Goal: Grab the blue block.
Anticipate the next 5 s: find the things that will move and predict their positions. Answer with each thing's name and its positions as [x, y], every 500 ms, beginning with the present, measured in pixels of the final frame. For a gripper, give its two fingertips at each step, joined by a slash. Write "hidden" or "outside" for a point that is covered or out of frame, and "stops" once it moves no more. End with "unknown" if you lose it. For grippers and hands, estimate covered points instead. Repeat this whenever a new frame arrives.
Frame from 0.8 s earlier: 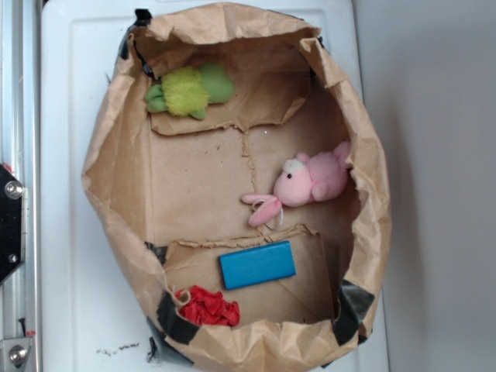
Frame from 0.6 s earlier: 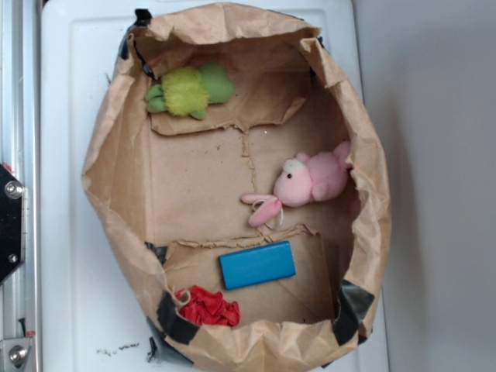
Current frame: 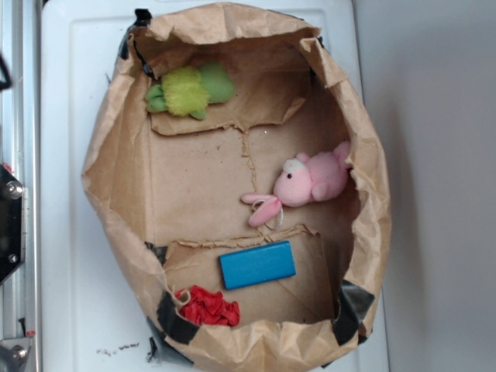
black robot gripper: outside outside outside outside [203, 177]/[203, 273] [200, 162]/[203, 262] [217, 139]/[239, 225] [213, 176]/[224, 258] [208, 219]/[208, 294] [226, 243]/[218, 310] [252, 235]/[245, 300]

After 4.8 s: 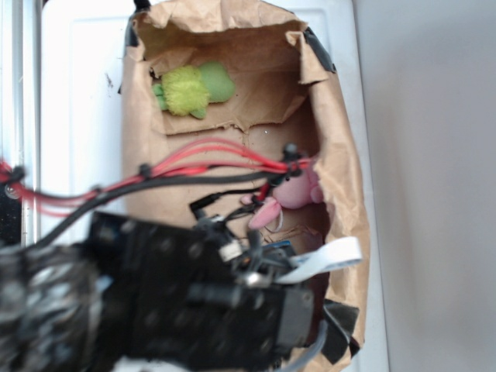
blue rectangular block: [257, 265] [257, 265] [257, 265] hidden hidden hidden [257, 265] [257, 265] [258, 268] [252, 261] [211, 209]
crumpled red cloth: hidden hidden [208, 307] [208, 307] [208, 307] hidden hidden hidden hidden hidden [223, 267]
black robot gripper: [246, 246]/[236, 310] [260, 218]/[257, 286] [266, 204]/[269, 273] [263, 209]/[266, 278] [261, 215]/[263, 283] [255, 232]/[258, 296] [253, 240]/[259, 301] [255, 243]/[261, 296] [255, 248]/[262, 294] [248, 242]/[256, 283] [215, 188]/[228, 236]

